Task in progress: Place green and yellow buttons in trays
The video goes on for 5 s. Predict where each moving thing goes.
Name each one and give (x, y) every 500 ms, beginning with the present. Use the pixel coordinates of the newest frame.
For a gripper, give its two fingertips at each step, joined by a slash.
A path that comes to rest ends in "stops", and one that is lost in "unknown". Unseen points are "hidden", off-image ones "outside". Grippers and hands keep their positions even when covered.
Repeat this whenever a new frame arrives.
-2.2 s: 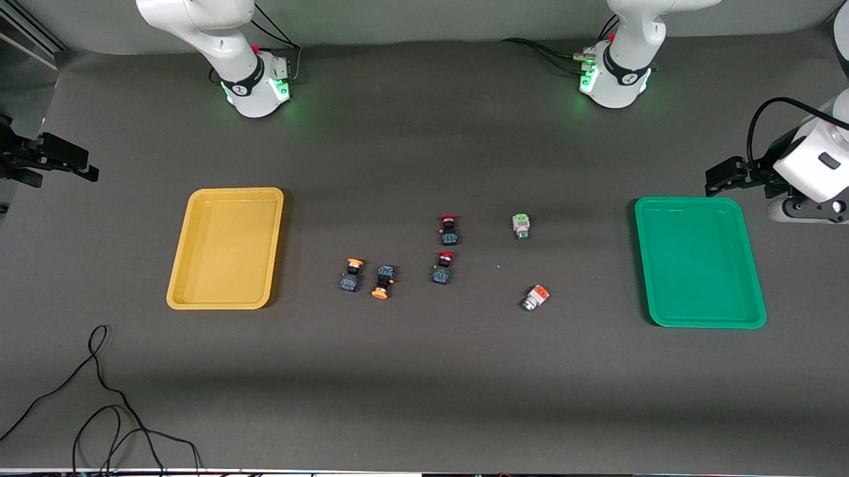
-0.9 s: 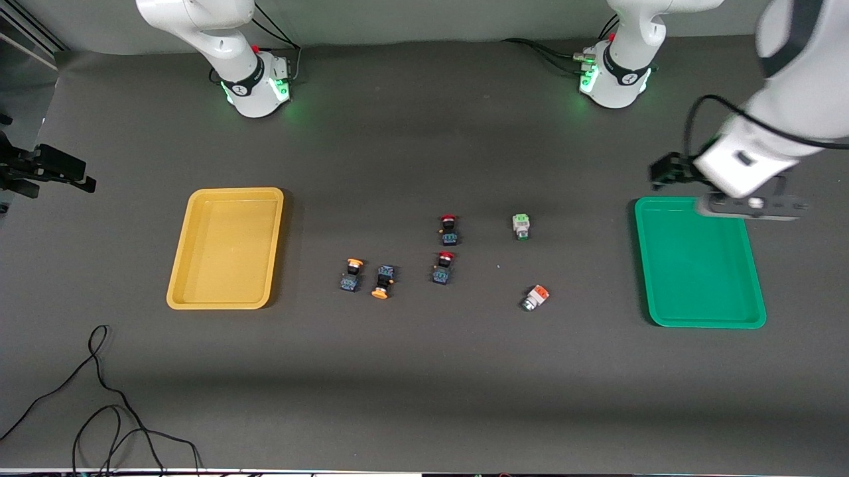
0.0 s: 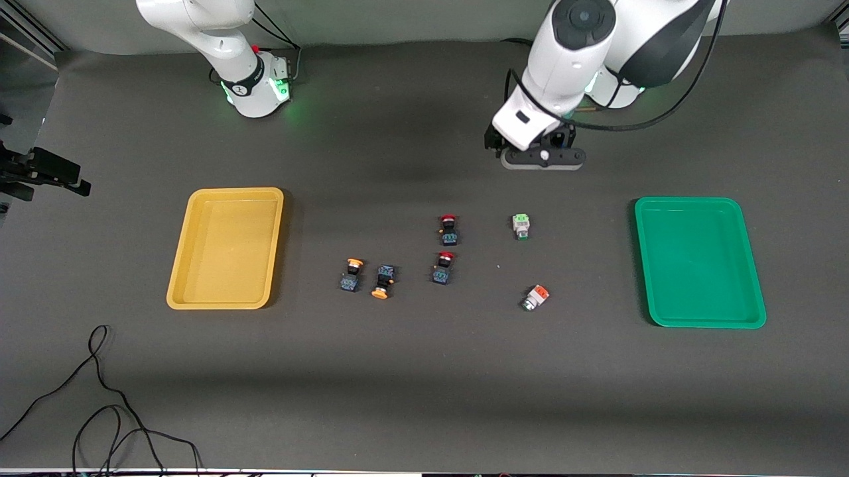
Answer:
white button with green top: (521, 225) (521, 225) hidden hidden hidden hidden hidden (722, 216) (714, 234) (699, 269) (691, 277)
robot's left gripper: (499, 153)/(544, 153) (507, 189)/(547, 188) (505, 221)/(541, 216) (497, 232)/(529, 228) (496, 227)/(528, 225) (504, 229)/(518, 229) (522, 203)/(541, 201) (643, 212)/(664, 212) (726, 225)/(745, 226) (688, 266)/(703, 267) (682, 274)/(705, 274)
robot's right gripper: (34, 195)/(87, 191) (33, 196)/(86, 191) (25, 195)/(78, 192) (21, 195)/(74, 193) (16, 197)/(69, 195) (18, 199)/(71, 196) (43, 200)/(95, 195) (95, 199)/(145, 196) (235, 230)/(280, 231) (286, 259)/(323, 264) (328, 269)/(361, 277)

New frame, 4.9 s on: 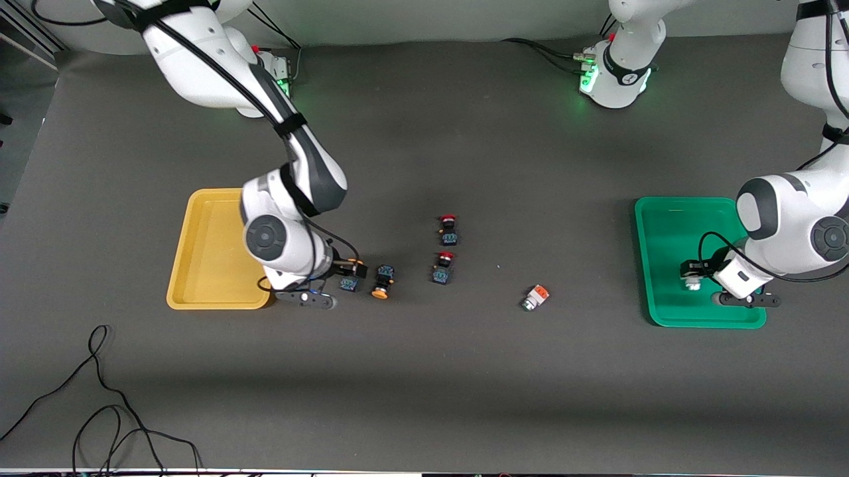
white button with orange top: (536, 297) (536, 297) (536, 297) (536, 297) (536, 297) hidden hidden hidden hidden (729, 255) (744, 260)
black button with yellow cap: (352, 274) (352, 274) (350, 275) (327, 272) (252, 261) (238, 260) (248, 261) stops
robot's left gripper: (683, 273)/(702, 274) (703, 263)/(743, 264) (642, 255)/(689, 260) (545, 245)/(585, 260) (511, 265)/(545, 282) (526, 279)/(559, 295) (527, 284)/(549, 295) (543, 296)/(558, 302) (608, 249)/(627, 255) (753, 238)/(771, 241) (729, 247)/(745, 249)
robot's right gripper: (325, 267)/(358, 274) (329, 279)/(358, 287) (339, 285)/(353, 290) (327, 286)/(342, 289) (234, 273)/(250, 271) (229, 274)/(244, 272) (233, 272)/(259, 268) (228, 268)/(265, 269) (309, 272)/(345, 279) (357, 287)/(390, 294) (375, 290)/(397, 295)

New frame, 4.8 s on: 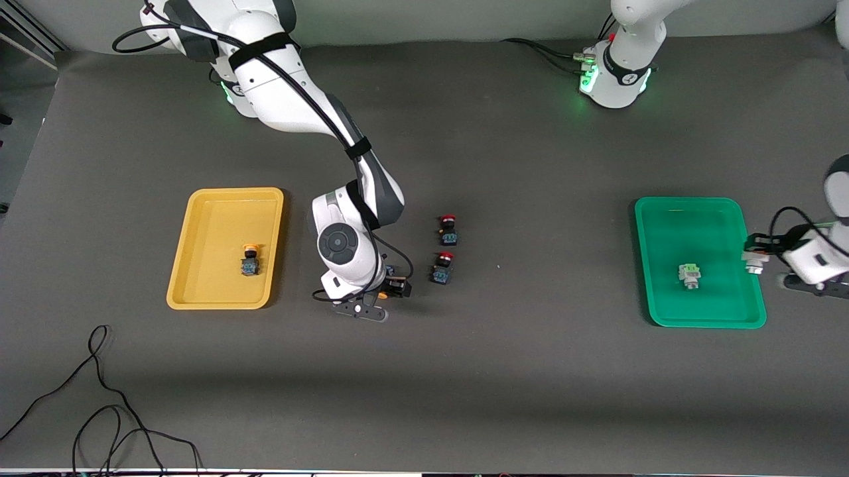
white button with orange top: (755, 258) (732, 261) (725, 261) stops
black button with yellow cap: (387, 282) (388, 282) (317, 273) (251, 265) (226, 267) (215, 271) stops
robot's left gripper: (746, 247)/(764, 250) (725, 250)/(741, 252) (714, 254)/(743, 255) (748, 240)/(794, 242) (755, 200)/(813, 204) (741, 194)/(801, 201) (719, 196)/(779, 202) (697, 195)/(754, 201) (712, 197)/(769, 201) stops
robot's right gripper: (369, 288)/(400, 295) (381, 291)/(394, 294) (345, 287)/(360, 290) (243, 276)/(259, 276) (205, 281)/(220, 278) (203, 277)/(222, 275) (182, 267)/(218, 261) (106, 235)/(153, 228) (23, 194)/(77, 191) (28, 197)/(82, 194) (32, 199)/(84, 194)

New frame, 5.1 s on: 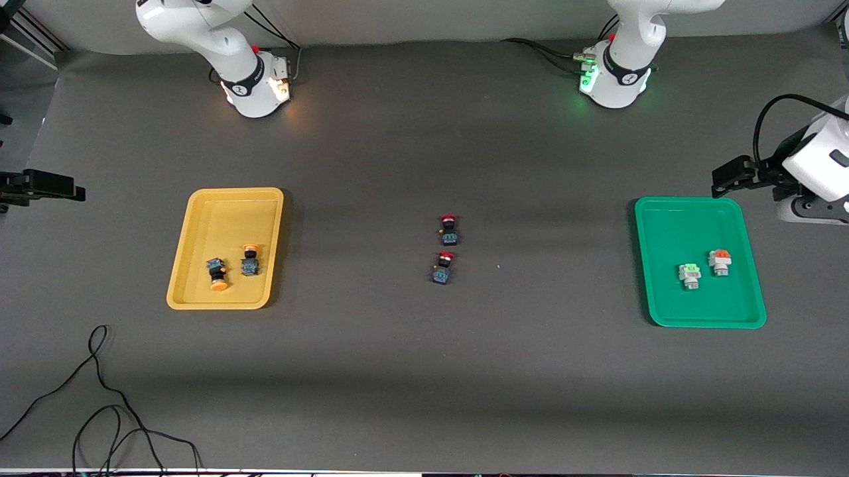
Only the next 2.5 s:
robot's right gripper: (30, 199)/(82, 194) (20, 183)/(72, 176) (55, 164)/(106, 158) (69, 167)/(119, 162) (69, 177)/(119, 173) (68, 183)/(119, 179)

